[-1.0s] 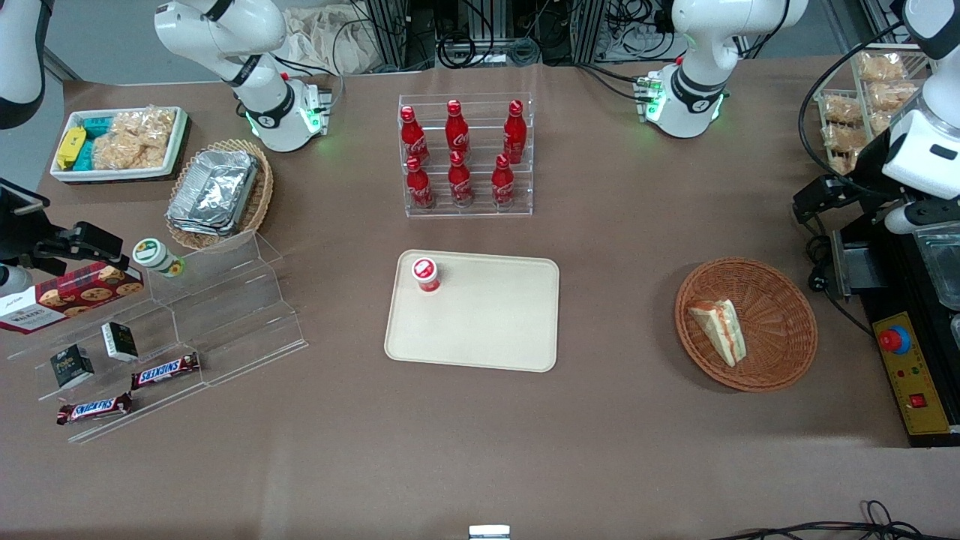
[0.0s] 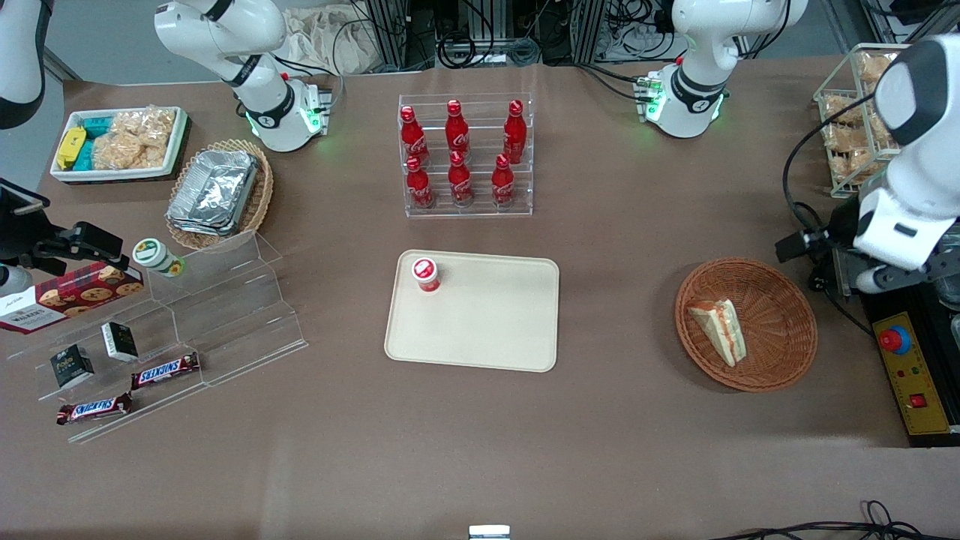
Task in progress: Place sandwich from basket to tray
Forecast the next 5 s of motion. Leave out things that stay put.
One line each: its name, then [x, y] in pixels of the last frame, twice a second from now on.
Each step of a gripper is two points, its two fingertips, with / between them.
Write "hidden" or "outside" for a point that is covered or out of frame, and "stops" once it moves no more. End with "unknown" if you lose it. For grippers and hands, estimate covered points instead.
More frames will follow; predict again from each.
wrapped triangular sandwich: [720, 330] [720, 330] [720, 330] [724, 329] [744, 323] [733, 286] [717, 252] hidden hidden hidden [528, 322]
gripper: [784, 268]/[835, 255] [752, 316]/[793, 297] [722, 341]/[755, 321] [712, 341]/[735, 327] [738, 329]/[745, 326] [755, 290]/[763, 288] [685, 240]/[694, 239] [584, 264]/[592, 262] [528, 313]/[534, 310] [523, 326]/[537, 319] [543, 343]/[581, 318]

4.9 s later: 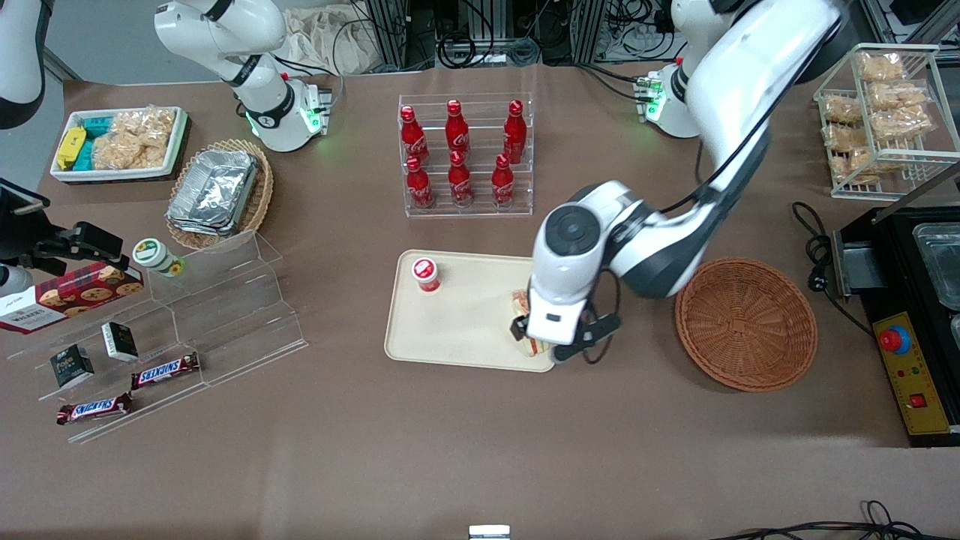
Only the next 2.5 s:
gripper: [530, 343]/[567, 321] [636, 334]/[675, 301] [722, 319]/[770, 294] [814, 283]/[873, 272] [849, 231]/[912, 222] [835, 214]/[892, 206]

